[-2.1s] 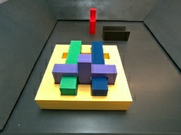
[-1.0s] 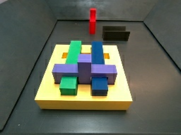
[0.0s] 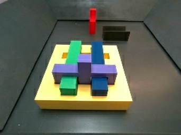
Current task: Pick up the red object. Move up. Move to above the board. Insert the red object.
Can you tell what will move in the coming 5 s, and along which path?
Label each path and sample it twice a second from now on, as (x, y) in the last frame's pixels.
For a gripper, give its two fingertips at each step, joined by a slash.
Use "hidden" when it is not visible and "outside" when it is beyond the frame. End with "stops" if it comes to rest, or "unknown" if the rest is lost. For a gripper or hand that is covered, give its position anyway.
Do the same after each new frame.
red three-pronged block: (93, 21) (93, 21) (93, 21) (93, 21) (93, 21) (93, 21) (93, 21) (93, 21) (92, 20) (94, 20) (94, 16)
robot gripper: outside outside outside (91, 2)/(90, 0) (94, 9)/(92, 3) (95, 13)/(93, 8) (94, 17)/(93, 11) (92, 18)/(93, 13) (92, 15)/(92, 13) (93, 15)/(94, 13) (93, 11)/(93, 9)

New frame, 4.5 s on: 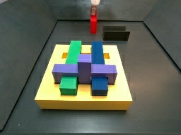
red three-pronged block: (94, 20) (94, 16) (94, 13) (94, 7) hidden hidden (113, 1) (115, 1) (116, 0) (106, 3) (89, 6)
robot gripper: (93, 15)/(94, 13) (93, 11)/(93, 9) (93, 7)/(93, 5) (94, 1)/(94, 0) outside outside outside outside outside outside outside

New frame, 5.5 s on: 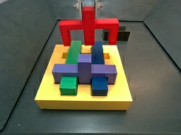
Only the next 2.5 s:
red three-pronged block: (89, 27) (87, 32) (86, 38) (85, 43) (85, 45) (86, 49)
robot gripper: (96, 19)/(81, 19) (94, 24)/(79, 25) (93, 32)/(79, 32) (92, 37)/(78, 37) (92, 40)/(78, 41) (92, 44)/(79, 44)

